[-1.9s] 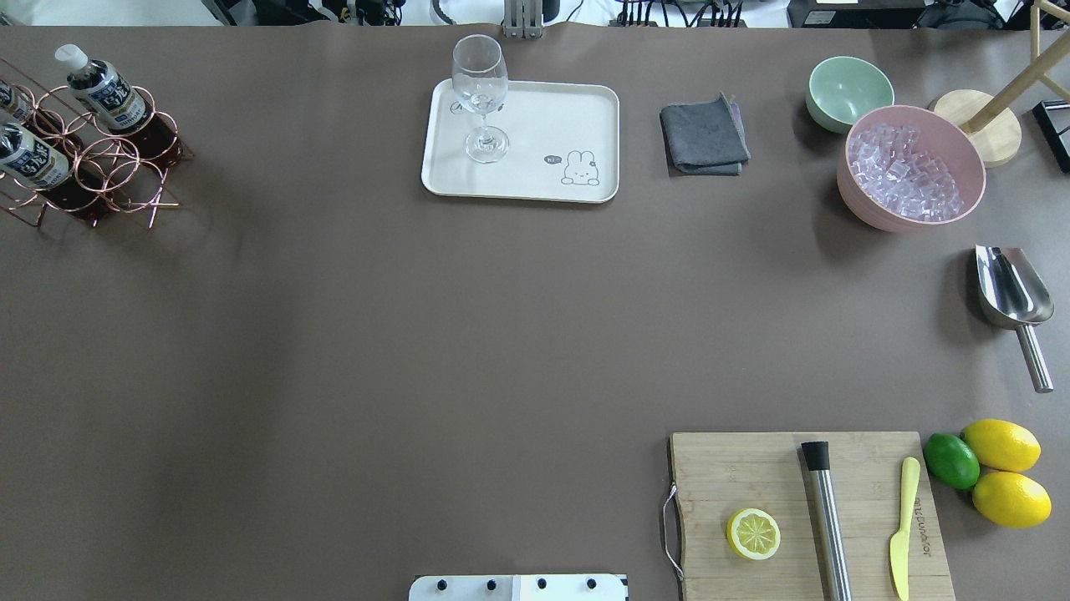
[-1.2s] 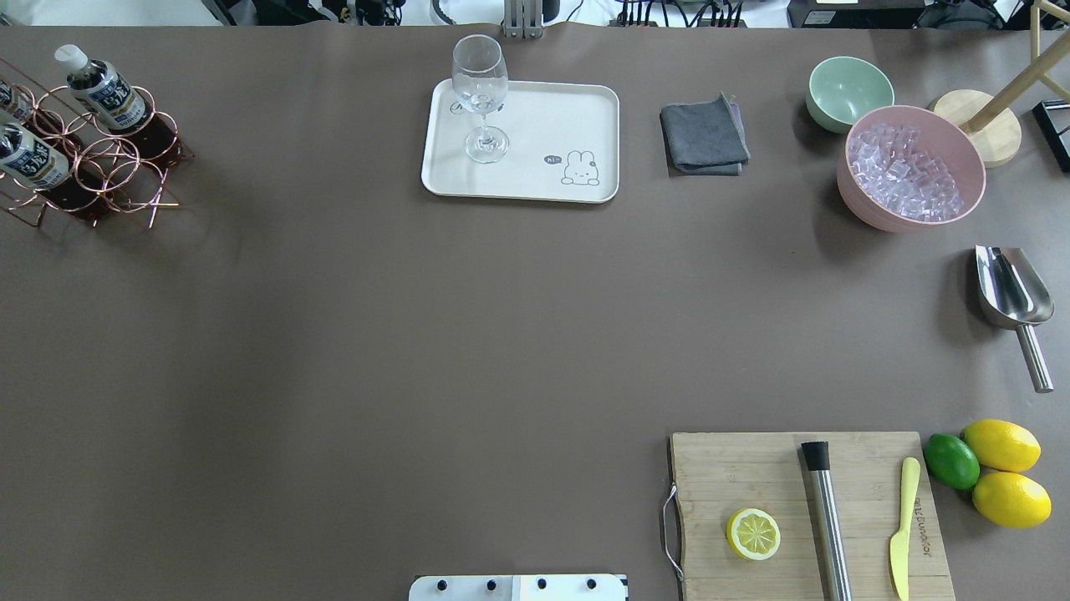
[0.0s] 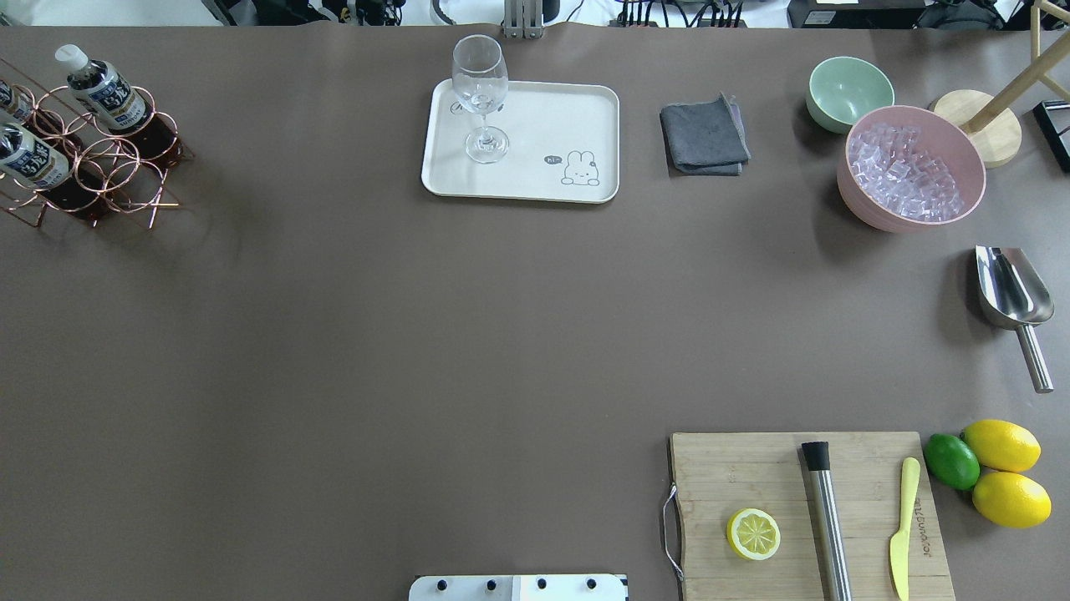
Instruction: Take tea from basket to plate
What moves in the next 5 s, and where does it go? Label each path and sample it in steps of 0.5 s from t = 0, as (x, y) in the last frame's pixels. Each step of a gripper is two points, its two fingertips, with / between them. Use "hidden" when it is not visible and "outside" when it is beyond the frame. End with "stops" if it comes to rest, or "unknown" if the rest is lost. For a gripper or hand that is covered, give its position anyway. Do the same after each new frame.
copper wire basket: (70, 150) (70, 150) (70, 150) (70, 150) (72, 151) (79, 154) (87, 158) (111, 162) (226, 193) (359, 232) (464, 299)
tea bottle with white cap: (122, 109) (122, 109) (122, 109) (122, 109) (124, 109) (134, 112) (144, 115) (177, 120) (297, 151) (428, 186) (530, 256)
tea bottle with white cap: (42, 167) (42, 167) (42, 167) (42, 167) (43, 167) (50, 169) (57, 171) (88, 175) (213, 207) (353, 247) (461, 321)
tea bottle with white cap: (17, 110) (17, 110) (17, 110) (17, 110) (17, 110) (17, 109) (17, 108) (37, 108) (153, 143) (288, 187) (393, 258)
robot's left gripper: outside outside outside outside outside outside outside outside (103, 25)/(100, 44) (290, 85)/(290, 105) (440, 183)/(442, 203)
robot's right gripper: outside outside outside outside outside outside outside outside (1022, 192)/outside (944, 129)/(996, 105) (894, 98)/(941, 73)

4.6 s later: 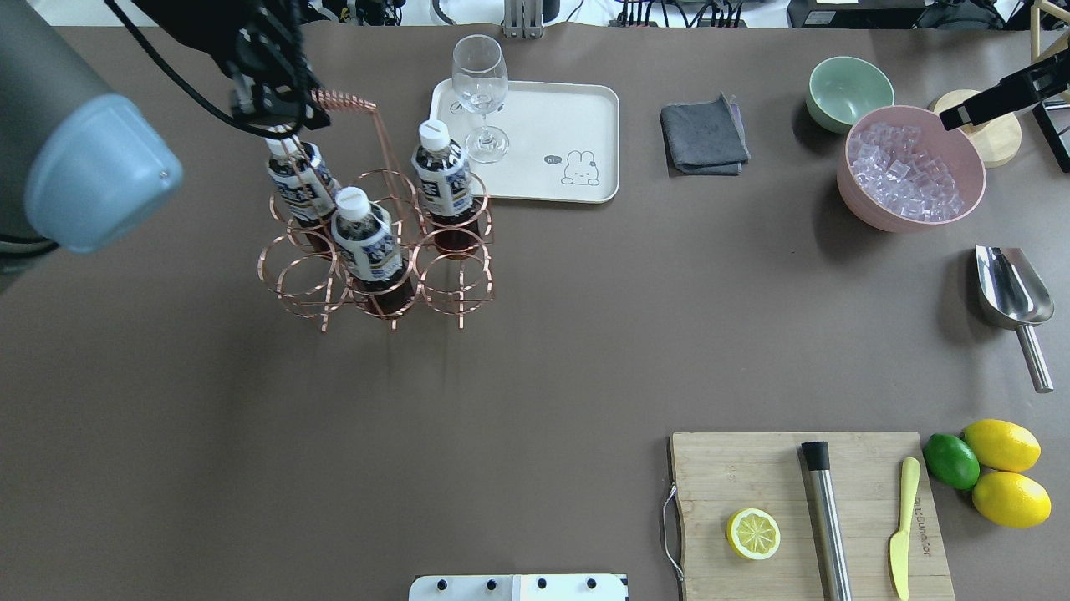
copper wire basket: (378, 237) (476, 308) (543, 349) (525, 354) stops
tea bottle with white cap: (446, 190) (542, 265) (608, 303) (592, 307) stops
tea bottle with white cap: (373, 252) (474, 330) (540, 372) (523, 379) stops
tea bottle with white cap: (308, 192) (405, 268) (467, 308) (453, 309) stops
robot's left gripper: (312, 95)/(312, 115) (456, 195)/(458, 215) (522, 256)/(525, 277) (518, 269)/(521, 290) stops
robot's right gripper: (941, 123)/(992, 98) (880, 98)/(927, 73) (744, 125)/(793, 105) (672, 148)/(725, 126) (611, 189)/(669, 162) (575, 226)/(637, 196) (561, 262)/(623, 230) (582, 277)/(643, 244) (574, 299)/(635, 264) (573, 299)/(628, 263) (573, 290)/(623, 257)

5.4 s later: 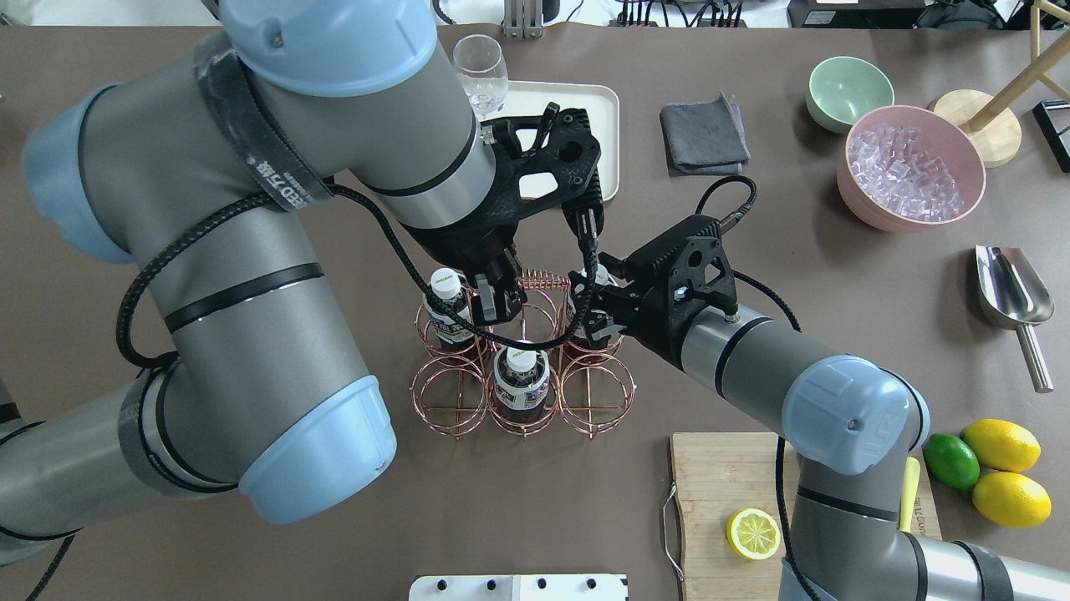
copper wire basket: (523, 356) (522, 356) (523, 355) (527, 354) (527, 354) (527, 352) (486, 294) (440, 230) (328, 190) (200, 131) (102, 127)
tea bottle with white cap: (592, 309) (593, 306) (600, 291) (619, 257) (663, 207) (677, 174) (659, 122) (637, 69) (619, 50) (598, 62) (580, 100)
tea bottle with white cap: (522, 382) (521, 382) (521, 381) (525, 377) (525, 377) (525, 377) (485, 321) (439, 260) (324, 216) (187, 153) (75, 138)
tea bottle with white cap: (451, 312) (450, 312) (450, 312) (450, 312) (450, 312) (450, 312) (412, 263) (369, 210) (256, 156) (129, 85) (31, 80)
robot's left gripper: (512, 275)/(514, 296) (512, 275)/(514, 295) (510, 276)/(512, 296) (509, 276)/(511, 296) (509, 275)/(511, 295) (502, 274)/(504, 294) (468, 216)/(471, 236) (382, 147)/(384, 167) (238, 61)/(238, 81) outside/(61, 7) outside
robot's right gripper: (568, 279)/(600, 258) (572, 275)/(593, 261) (577, 254)/(600, 240) (610, 198)/(633, 183) (657, 142)/(680, 128) (673, 109)/(696, 95) (658, 34)/(682, 22) outside outside (581, 9)/outside (563, 47)/(584, 37)

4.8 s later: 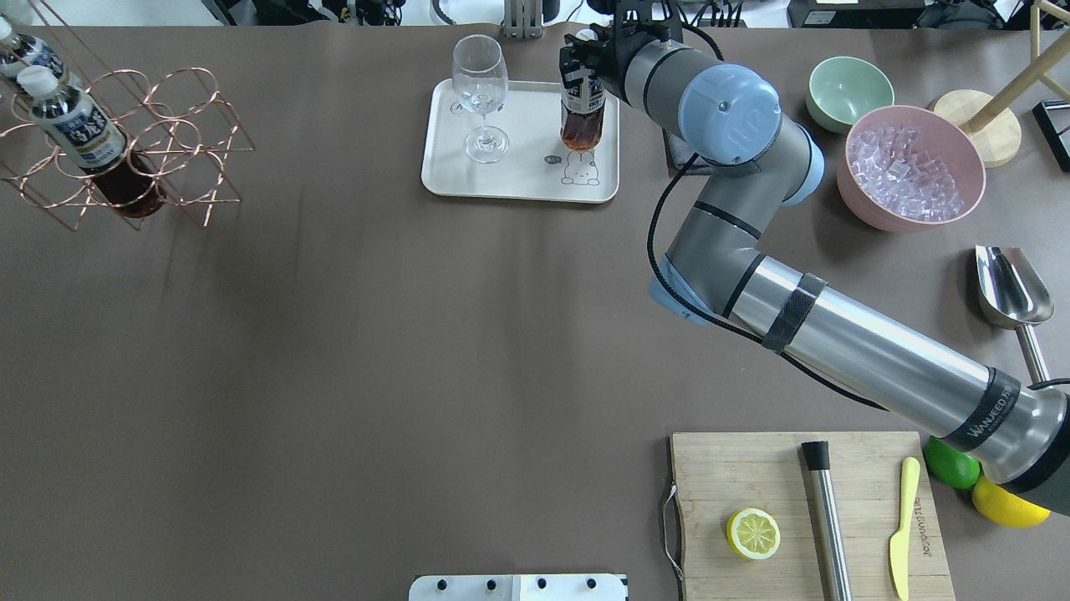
copper wire basket: (117, 134) (73, 115) (62, 130) (53, 147) (47, 160) (49, 159) (51, 158) (53, 155) (50, 165) stops
tea bottle with white cap: (92, 142) (41, 131) (30, 146) (22, 164) (17, 177) (20, 175) (22, 173) (21, 169) (20, 180) stops
tea bottle with white cap: (43, 77) (6, 86) (3, 104) (3, 123) (3, 137) (3, 135) (4, 133) (5, 129) (4, 140) stops
robot's right gripper: (567, 40)/(588, 31) (559, 54)/(579, 45) (550, 63)/(578, 50) (538, 69)/(597, 43) (590, 65)/(661, 35) (750, 152)/(820, 136) (977, 242)/(1052, 226) outside outside outside outside

